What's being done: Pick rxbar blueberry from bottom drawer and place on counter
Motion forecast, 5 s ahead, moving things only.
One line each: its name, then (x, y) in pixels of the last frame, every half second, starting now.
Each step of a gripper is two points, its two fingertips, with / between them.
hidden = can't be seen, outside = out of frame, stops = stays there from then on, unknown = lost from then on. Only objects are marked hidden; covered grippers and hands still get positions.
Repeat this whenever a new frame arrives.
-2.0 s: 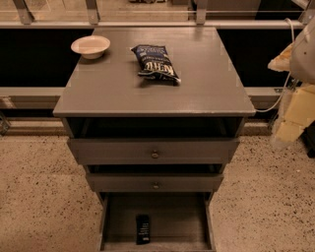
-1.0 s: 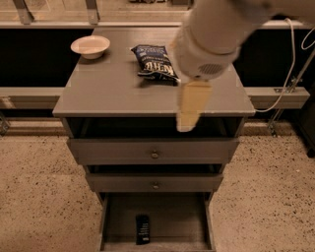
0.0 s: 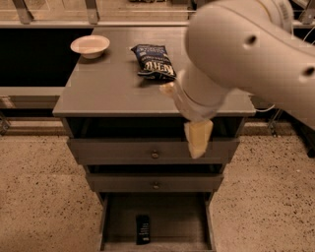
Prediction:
robot gripper: (160, 88)/(196, 157) (171, 102)/(209, 166) (161, 109)/(205, 166) (151, 131)/(203, 175) (140, 152)/(199, 179) (132, 170)/(195, 180) (131, 182)/(195, 179) (139, 190)/(197, 196) (146, 211)/(195, 224) (147, 213)/(192, 224) (147, 214)/(190, 228)

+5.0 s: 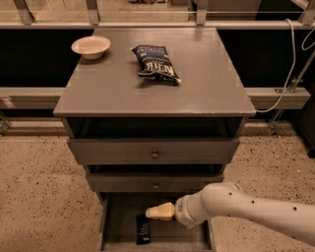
robot gripper: (147, 214)/(190, 228) (147, 212)/(184, 230) (149, 213)/(179, 238) (151, 214)/(178, 243) (153, 215)/(179, 250) (158, 213)/(179, 250) (158, 209)/(173, 250) (161, 207)/(168, 250) (161, 206)/(165, 250) (163, 205)/(163, 249) (165, 204)/(160, 245)

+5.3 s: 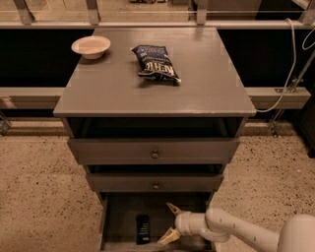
robot gripper: (167, 203)/(158, 243) (166, 202)/(158, 243) (162, 203)/(157, 244) (160, 204)/(157, 245) (156, 203)/(154, 243) (152, 204)/(151, 243) (149, 206)/(148, 243) (148, 208)/(146, 243) (144, 209)/(143, 244) (143, 211)/(142, 243) (141, 213)/(140, 240)

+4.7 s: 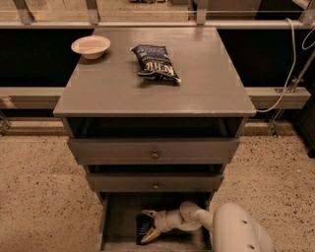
dark blue rxbar snack bar: (143, 229) (143, 229) (142, 228) (142, 228) (141, 231) (140, 234) (144, 233) (151, 228) (157, 220) (162, 212) (162, 204)
robot gripper: (142, 211)/(141, 242) (141, 214)/(140, 238) (140, 216)/(140, 236) (140, 218)/(139, 235) (139, 221)/(139, 232) (138, 224)/(138, 228) (142, 224)/(143, 226) (149, 220)/(149, 222) (155, 211)/(155, 213) (160, 202)/(161, 205) (159, 195)/(160, 198)

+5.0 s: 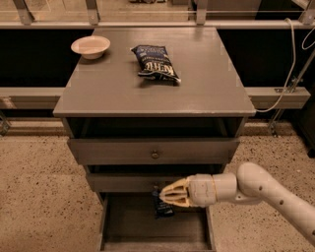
dark blue rxbar snack bar: (162, 204) (159, 181) (159, 152) (170, 116) (187, 72) (198, 66) (208, 60) (213, 71) (211, 77) (210, 83) (210, 91)
robot gripper: (159, 195)/(160, 198) (156, 173)/(156, 176) (154, 142)/(155, 146) (164, 105)/(165, 109) (181, 58)/(182, 62) (192, 51)/(193, 55) (203, 44)/(204, 48) (209, 56)/(210, 60) (208, 62)/(208, 65) (206, 63)/(206, 72) (205, 55)/(204, 80)

